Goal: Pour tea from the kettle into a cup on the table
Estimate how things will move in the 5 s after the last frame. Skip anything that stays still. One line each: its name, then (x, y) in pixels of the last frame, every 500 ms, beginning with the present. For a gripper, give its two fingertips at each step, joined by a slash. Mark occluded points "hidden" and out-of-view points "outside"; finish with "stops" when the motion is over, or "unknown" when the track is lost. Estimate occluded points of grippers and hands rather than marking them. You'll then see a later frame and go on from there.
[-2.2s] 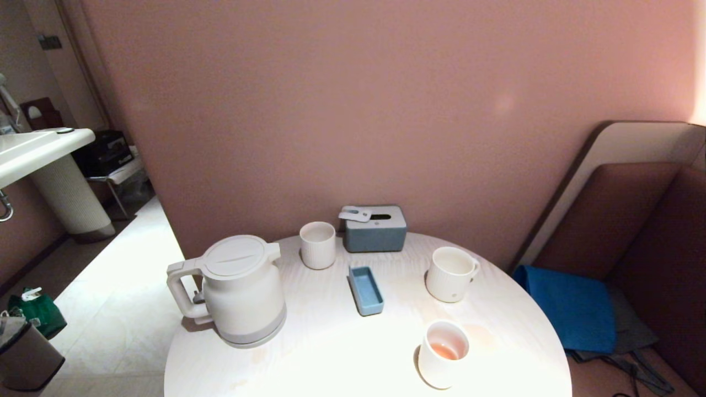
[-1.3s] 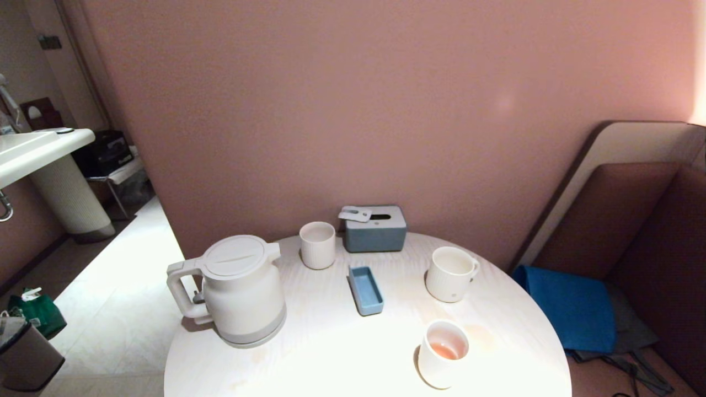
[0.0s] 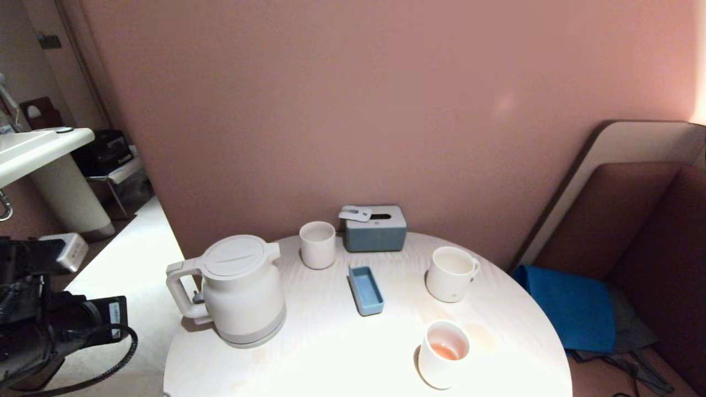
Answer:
robot's left gripper: (120, 298)/(123, 298) (157, 302)/(159, 302) (160, 301)/(162, 300) (163, 302)/(165, 301) (158, 295)/(170, 293) (146, 296)/(186, 286) (137, 284)/(187, 271) (136, 303)/(194, 288) (123, 312)/(189, 293) (134, 303)/(197, 284) (143, 302)/(202, 285)

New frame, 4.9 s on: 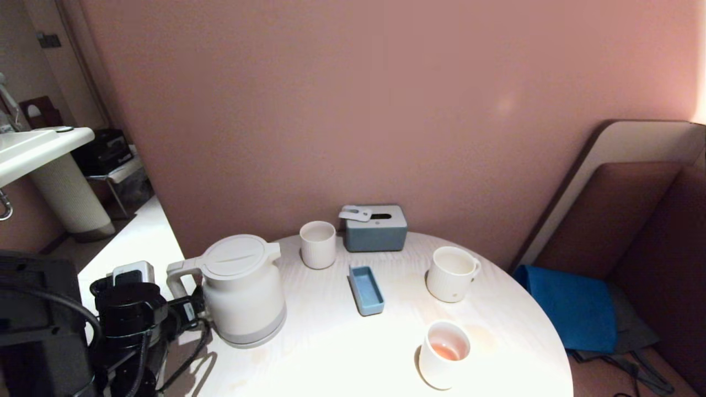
robot's left gripper: (143, 300)/(202, 283) (147, 296)/(204, 280) (148, 287)/(204, 272) (145, 283)/(200, 268) (145, 279)/(200, 265) (145, 278)/(200, 264) (152, 275)/(194, 266) (167, 272)/(178, 270) (170, 269)/(180, 267) (186, 263)/(196, 261) (194, 265)/(204, 265)

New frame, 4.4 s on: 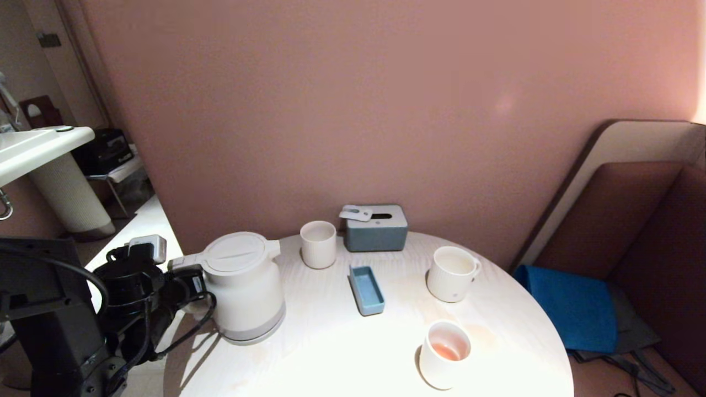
white electric kettle: (238, 286) (244, 286) (248, 284) (242, 261) (252, 257) (268, 236) (295, 216) (314, 209) (334, 202) (352, 198) (369, 201)
robot's left gripper: (185, 262)/(195, 260) (194, 268)/(204, 267) (192, 247)/(202, 246) (185, 226)/(195, 225) (199, 215)/(209, 215) (218, 189)/(228, 190) (245, 166)/(255, 167) (270, 152)/(279, 153) (294, 151)/(303, 152) (311, 147)/(320, 149) (333, 146)/(341, 148)

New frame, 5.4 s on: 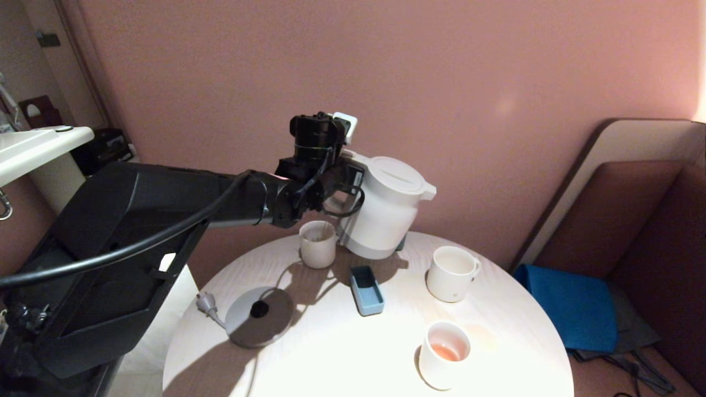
white electric kettle: (382, 207) (386, 209) (379, 211) (356, 220) (343, 232) (332, 231) (331, 230) (330, 230) (330, 230) (326, 229) (322, 228)
robot's left gripper: (345, 153)/(353, 156) (353, 159)/(362, 162) (339, 157)/(348, 160) (311, 165)/(320, 167) (294, 178)/(304, 179) (285, 179)/(294, 180) (284, 179)/(294, 180) (283, 182)/(293, 183) (282, 179)/(292, 180) (276, 175)/(286, 176) (271, 176)/(281, 177)
robot's right gripper: outside outside outside outside outside outside outside outside outside (683, 223)/(685, 224) (589, 272)/(591, 272)

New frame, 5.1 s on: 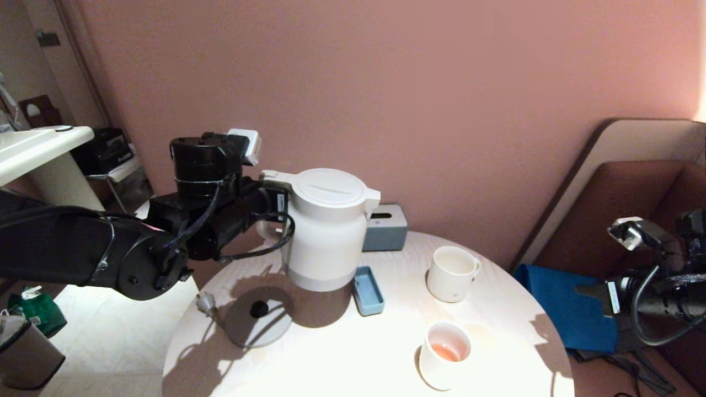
robot's right gripper: (577, 284)/(579, 284) (548, 287)/(549, 287) (521, 287)/(522, 286) (510, 284)/(511, 283) (502, 284)/(510, 282) (489, 281)/(513, 275) (486, 274)/(519, 267) (481, 274)/(516, 266) (475, 275)/(511, 266) (469, 272)/(504, 263) (468, 274)/(502, 264)

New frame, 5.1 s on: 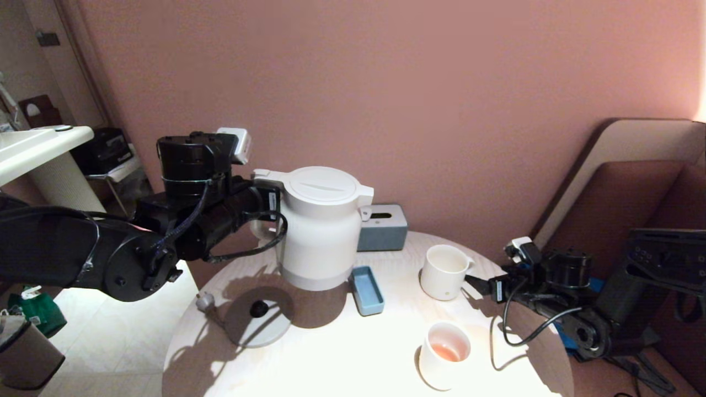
white electric kettle: (314, 227) (314, 227) (311, 227) (311, 226) (310, 226) (308, 229) (308, 233) (307, 234) stops
robot's left gripper: (264, 175)/(274, 176) (263, 175)/(274, 176) (260, 175)/(271, 176) (259, 175)/(270, 176) (258, 174)/(268, 175) (256, 175)/(266, 176) (254, 180)/(265, 180) stops
robot's right gripper: (467, 273)/(502, 264) (463, 274)/(498, 264) (457, 276)/(492, 265) (457, 279)/(492, 267) (469, 279)/(506, 268) (491, 282)/(532, 270) (535, 291)/(588, 283) (603, 320)/(676, 317) (689, 369)/outside outside outside

